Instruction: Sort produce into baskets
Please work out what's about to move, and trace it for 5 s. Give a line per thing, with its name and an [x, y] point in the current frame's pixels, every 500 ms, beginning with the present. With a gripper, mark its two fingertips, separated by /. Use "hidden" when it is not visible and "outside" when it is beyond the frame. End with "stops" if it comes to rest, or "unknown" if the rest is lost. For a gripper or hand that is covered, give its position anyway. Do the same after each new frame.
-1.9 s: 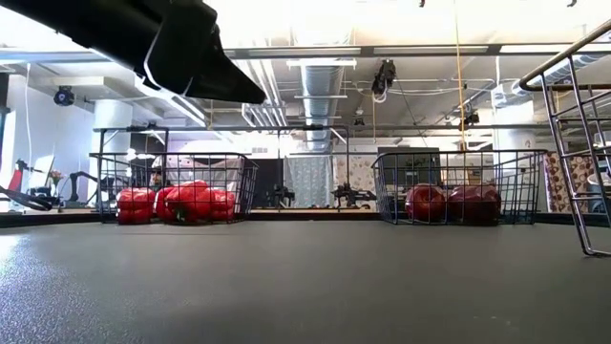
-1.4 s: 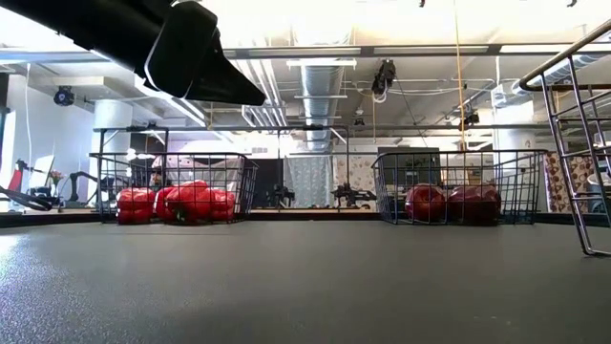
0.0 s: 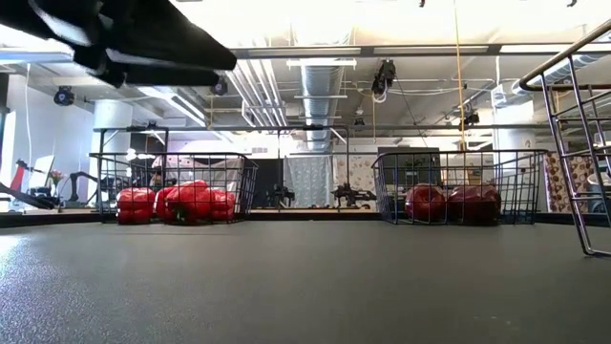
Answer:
red tomato with green leaves: hidden hidden hidden hidden hidden hidden hidden [29, 203] [11, 203] [21, 203] [116, 204]
left gripper: [235, 62]/[218, 78] [154, 69]/[143, 56] [62, 68]/[68, 29] [50, 35]/[29, 14] outside outside outside [83, 186]/[68, 178] outside outside [143, 203]/[137, 201]
right gripper: outside outside [270, 63]/[269, 77] [250, 4]/[250, 41] [260, 0]/[258, 30] [257, 0]/[256, 32] [250, 0]/[251, 37] [244, 0]/[247, 41] [245, 0]/[248, 47] [248, 1]/[253, 60] [247, 37]/[260, 88]

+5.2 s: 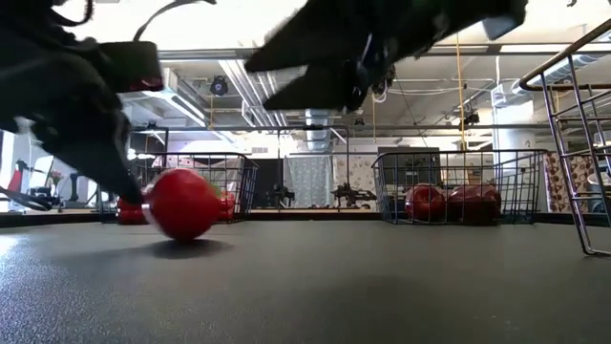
red tomato with green leaves: [183, 204] [219, 206] [242, 204] [248, 201] hidden hidden hidden hidden hidden hidden hidden
wire basket with gold rim: [582, 141] [582, 141] [582, 141] [582, 141] [582, 141] [582, 141] [581, 141] [571, 140] stops
left gripper: [143, 203]/[137, 201] [179, 214]/[174, 214] [209, 226]/[205, 226] [223, 212]/[218, 212] [210, 126]/[206, 127] [248, 92]/[244, 93] [261, 94]/[258, 95] [262, 95]/[258, 96] outside outside outside
right gripper: [245, 66]/[264, 104] [229, 146]/[250, 162] [218, 199]/[243, 199] [217, 216]/[243, 209] outside outside outside outside outside outside [384, 57]/[373, 51]

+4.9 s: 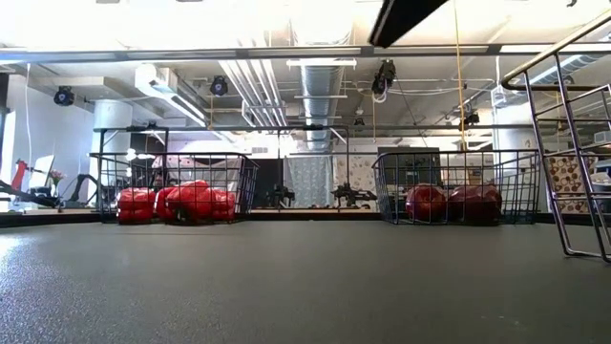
red and yellow apple: hidden hidden hidden hidden hidden hidden hidden hidden hidden [181, 201] [224, 201]
left gripper: outside outside outside outside outside outside outside outside outside [122, 174]/[117, 170] [138, 179]/[133, 175]
right gripper: [381, 46]/[371, 41] [393, 86]/[376, 76] [414, 122]/[390, 110] [427, 138]/[399, 127] [419, 138]/[389, 129] [421, 142]/[391, 133] [410, 136]/[383, 129] [402, 131]/[376, 126] [402, 131]/[376, 126] [391, 123]/[367, 120] [349, 130]/[328, 126]

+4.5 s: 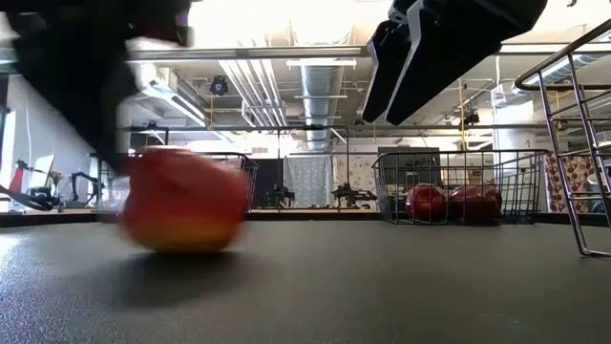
red and yellow apple: [181, 201] [224, 201] [266, 202] [301, 202] [324, 201] [340, 201] [321, 200] [302, 199] [289, 199] [303, 196] [348, 180]
left gripper: [122, 174]/[117, 170] [138, 179]/[133, 175] [153, 185]/[149, 180] [171, 207]/[167, 204] [190, 244]/[187, 243] [202, 238]/[199, 237] stops
right gripper: [391, 123]/[367, 120] [349, 130]/[328, 126] [306, 136]/[290, 131] [285, 171]/[268, 158] [305, 216]/[277, 192] [361, 135]/[315, 136] [351, 171]/[298, 161] [342, 207]/[280, 186] [330, 237]/[268, 206] [320, 236]/[284, 207] [365, 206]/[329, 190]

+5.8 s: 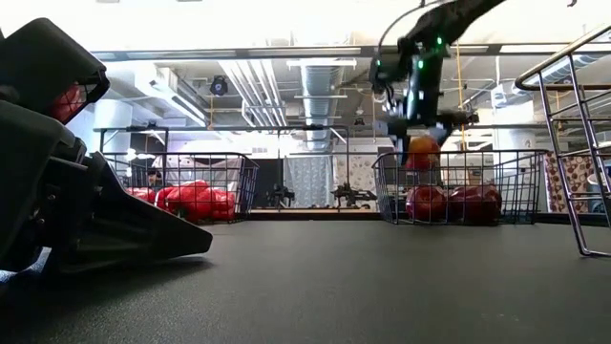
red and yellow apple: [421, 154] [414, 175] [403, 201] stops
left gripper: [211, 243]/[207, 241] [211, 243]/[207, 241] [211, 242]/[207, 240] [213, 233]/[209, 231] [254, 184]/[250, 182] [327, 104]/[323, 103] [323, 54]/[319, 53] [233, 61]/[229, 60] [194, 72]/[190, 70] [187, 85]/[184, 84] [176, 86]/[174, 85]
right gripper: [437, 158]/[402, 162] [431, 172]/[396, 176] [417, 159]/[387, 161] [396, 115]/[379, 108] [397, 100]/[393, 95] [407, 88]/[403, 83] [439, 87]/[437, 82] [459, 102]/[456, 97] [466, 111]/[463, 106] [465, 115]/[462, 111] [475, 97]/[472, 93]

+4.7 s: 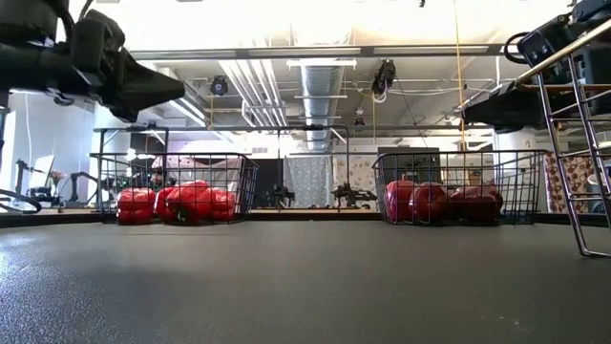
left gripper: [184, 90]/[181, 89] [171, 83]/[168, 82] [158, 76]/[155, 75] [153, 76]/[150, 75] [157, 85]/[154, 82] [160, 95]/[155, 87] stops
right gripper: [464, 117]/[461, 113] [482, 84]/[479, 81] [501, 52]/[498, 48] [492, 69]/[489, 65] [477, 113]/[475, 108] [475, 123]/[473, 118] [475, 123]/[473, 118] [475, 122]/[473, 118] [484, 71]/[482, 68] [487, 75]/[485, 72] [490, 79]/[489, 76]

